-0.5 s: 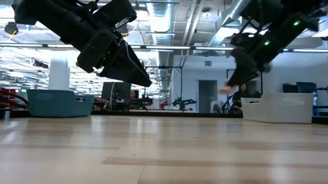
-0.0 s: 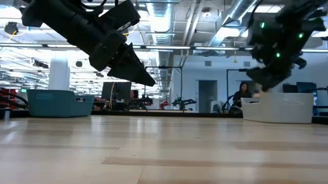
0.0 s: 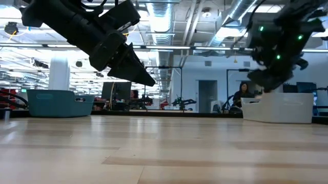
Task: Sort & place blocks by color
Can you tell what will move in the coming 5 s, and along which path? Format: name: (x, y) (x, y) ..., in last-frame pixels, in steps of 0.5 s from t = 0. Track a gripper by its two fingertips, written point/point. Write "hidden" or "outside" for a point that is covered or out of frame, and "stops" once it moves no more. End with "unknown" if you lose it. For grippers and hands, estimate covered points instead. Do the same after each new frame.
robot's left gripper: (150, 79)/(153, 83) (149, 82)/(155, 84) (148, 65)/(157, 65) (128, 54)/(134, 52) (121, 34)/(121, 33) (105, 35)/(105, 34) (93, 36)/(93, 36) (86, 42)/(86, 42) (88, 50)/(88, 49) (89, 57)/(88, 57) (89, 49)/(89, 48)
robot's right gripper: (263, 90)/(266, 89) (269, 105)/(276, 100) (253, 93)/(261, 89) (207, 40)/(207, 45) (236, 8)/(235, 9) (250, 24)/(250, 24) (269, 21)/(269, 21) (265, 35)/(265, 35) (264, 44)/(263, 44) stops

